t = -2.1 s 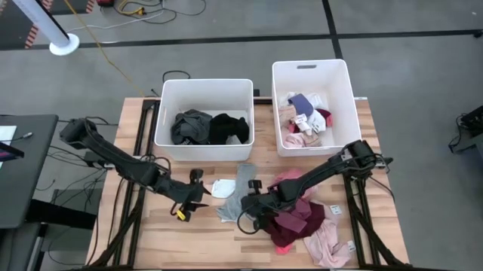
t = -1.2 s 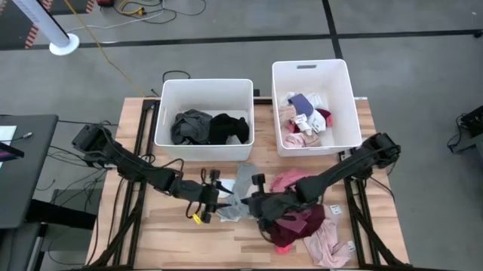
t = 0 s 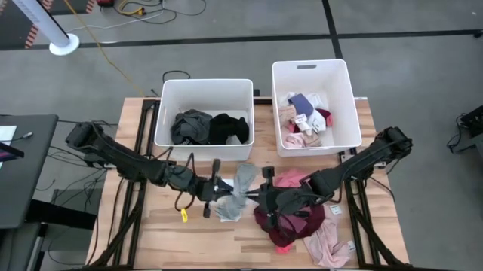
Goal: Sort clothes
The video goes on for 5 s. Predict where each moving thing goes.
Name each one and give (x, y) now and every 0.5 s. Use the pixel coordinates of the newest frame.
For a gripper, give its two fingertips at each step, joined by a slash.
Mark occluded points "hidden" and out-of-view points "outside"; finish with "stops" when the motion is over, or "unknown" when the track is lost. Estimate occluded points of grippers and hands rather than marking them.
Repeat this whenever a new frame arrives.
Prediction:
gray sock: (237, 195) (223, 160) (214, 126) (205, 120) (202, 127) stops
robot's left gripper: (239, 193)/(239, 193) (222, 155)/(222, 155) (211, 111)/(211, 111) (201, 105)/(201, 106) (201, 115)/(201, 116) (199, 115)/(201, 122) (201, 121)/(202, 129) (202, 154)/(199, 163) (206, 188)/(202, 196) (209, 202)/(204, 210) (209, 205)/(204, 212)
robot's right gripper: (246, 197)/(246, 194) (257, 203)/(256, 191) (266, 211)/(265, 200) (268, 215)/(267, 204) (268, 216)/(268, 205) (268, 216)/(268, 204) (265, 212)/(265, 201) (256, 199)/(257, 189) (246, 194)/(248, 186) stops

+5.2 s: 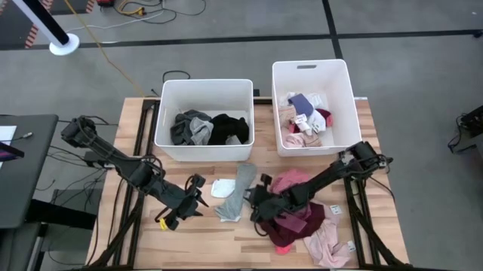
gray sock: (238, 193) (238, 193) (237, 194) (237, 194) (237, 196) (237, 198) (238, 200) (241, 198) (241, 195) (236, 182) (221, 148)
robot's left gripper: (208, 206)/(203, 214) (208, 206)/(203, 214) (208, 206)/(203, 214) (209, 207)/(204, 215) (209, 207)/(205, 215) (212, 209)/(207, 217) (225, 192)/(222, 203) (243, 185)/(239, 204) (246, 188)/(244, 197) (242, 185)/(242, 185) (221, 141)/(221, 141)
robot's right gripper: (243, 197)/(245, 190) (236, 203)/(238, 196) (238, 206)/(238, 198) (233, 201)/(234, 194) (233, 202)/(233, 202) (236, 199)/(236, 199) (240, 197)/(240, 197) (239, 194)/(239, 194) (242, 199)/(242, 199) (246, 204)/(246, 198) (255, 202)/(259, 188)

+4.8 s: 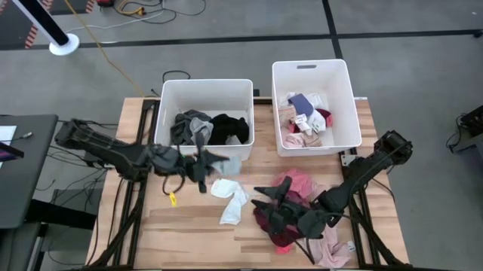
gray sock: (227, 164) (212, 123) (203, 119) (200, 117) stops
robot's left gripper: (230, 160)/(230, 160) (212, 117)/(212, 117) (202, 108)/(202, 108) (196, 109)/(197, 110) (194, 107)/(196, 113) (203, 104)/(205, 111) (215, 136)/(213, 145) (215, 179)/(210, 188) (214, 194)/(209, 203) (214, 204)/(209, 213) (225, 200)/(222, 209)
robot's right gripper: (251, 201)/(255, 189) (260, 205)/(264, 193) (264, 209)/(268, 196) (264, 209)/(268, 196) (264, 209)/(268, 196) (264, 208)/(268, 195) (266, 207)/(270, 194) (267, 213)/(270, 199) stops

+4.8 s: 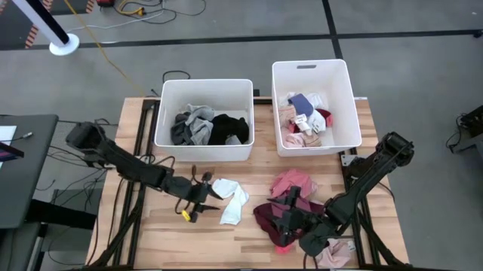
white sock: (232, 199) (232, 199) (232, 199) (233, 198) (235, 200) (240, 201) (243, 203) (244, 204) (245, 203) (251, 189) (280, 143)
robot's left gripper: (223, 200)/(220, 209) (228, 196)/(226, 211) (235, 190)/(235, 207) (234, 195)/(234, 204) (238, 202)/(238, 203) (241, 197)/(241, 197) (242, 200)/(242, 200) (242, 203)/(242, 203) (242, 203)/(241, 206) (228, 185)/(228, 195) (219, 189)/(217, 199)
robot's right gripper: (264, 213)/(267, 199) (264, 214)/(267, 200) (264, 214)/(267, 200) (264, 214)/(267, 200) (263, 216)/(266, 202) (249, 216)/(252, 202) (244, 209)/(247, 196) (245, 201)/(246, 196) (246, 198)/(246, 198) (251, 191)/(251, 191) (284, 136)/(284, 136)

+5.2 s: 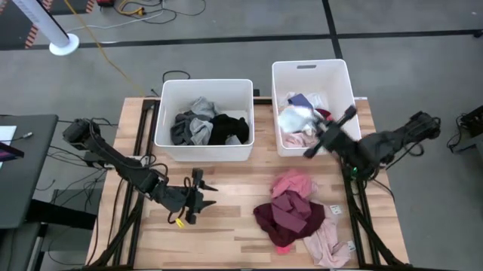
white sock: (296, 119) (310, 117) (321, 116) (321, 121) (321, 126) (321, 126) stops
robot's right gripper: (306, 113)/(306, 113) (332, 93)/(333, 93) (328, 107)/(328, 107) (326, 116)/(327, 116) (325, 120)/(327, 118) (319, 120)/(327, 116) (315, 115)/(322, 110) (303, 121)/(309, 114) (295, 162)/(296, 151) (290, 195)/(290, 185) (284, 206)/(285, 196)

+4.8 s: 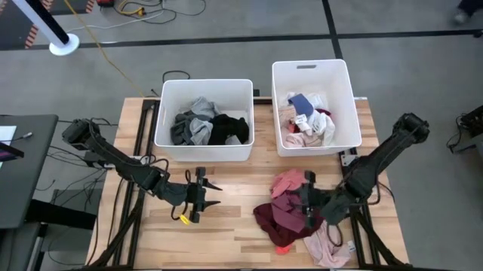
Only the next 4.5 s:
mauve garment: (291, 211) (291, 211) (290, 211) (289, 211) (289, 211) (284, 209) (277, 207) (263, 209) (258, 205) (253, 202)
robot's left gripper: (222, 191)/(221, 201) (223, 190)/(221, 201) (223, 190)/(221, 201) (230, 199)/(228, 209) (234, 200)/(231, 210) (234, 200)/(231, 210) (240, 198)/(238, 209) (246, 196)/(243, 208) (247, 197)/(242, 211) (252, 200)/(246, 217)
robot's right gripper: (286, 204)/(287, 194) (282, 208)/(284, 198) (281, 208)/(283, 199) (282, 206)/(283, 202) (281, 205)/(281, 205) (280, 207)/(280, 206) (263, 206)/(263, 206) (250, 203)/(250, 203) (243, 197)/(243, 197) (239, 187)/(239, 186)

